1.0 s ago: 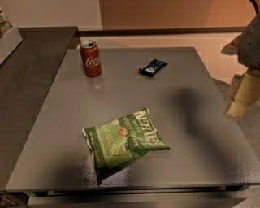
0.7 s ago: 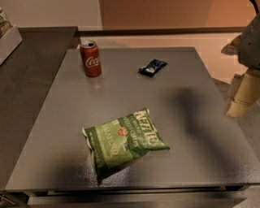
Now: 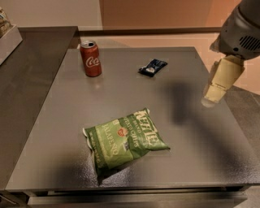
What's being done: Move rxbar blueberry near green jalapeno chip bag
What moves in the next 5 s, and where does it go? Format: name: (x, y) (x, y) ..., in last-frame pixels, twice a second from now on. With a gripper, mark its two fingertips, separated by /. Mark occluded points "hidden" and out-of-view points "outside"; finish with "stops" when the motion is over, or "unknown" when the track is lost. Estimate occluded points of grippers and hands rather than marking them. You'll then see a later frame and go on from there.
robot gripper with beige fingers: (207, 105)/(211, 48) (186, 93)/(203, 44) (169, 83)/(202, 46) (158, 77)/(204, 51) (150, 74)/(201, 54) (147, 71)/(199, 55) (144, 68)/(196, 56) (140, 66)/(193, 57) (136, 67)/(187, 60) (135, 68)/(184, 63) (132, 69)/(181, 65)

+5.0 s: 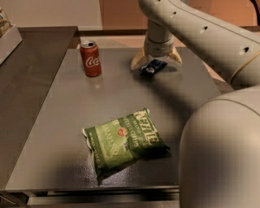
dark blue rxbar blueberry: (153, 68) (153, 68) (153, 68) (152, 67) (152, 67) (150, 65) (148, 62) (145, 71) (143, 82) (142, 93) (142, 98)
robot gripper with beige fingers: (132, 69)/(181, 65) (132, 71)/(176, 69) (135, 74)/(168, 72) (141, 73)/(162, 72) (143, 73)/(160, 72) (143, 71)/(158, 67) (142, 68)/(156, 63) (141, 79)/(152, 69) (141, 91)/(150, 79) (141, 101)/(150, 89) (141, 107)/(150, 94)

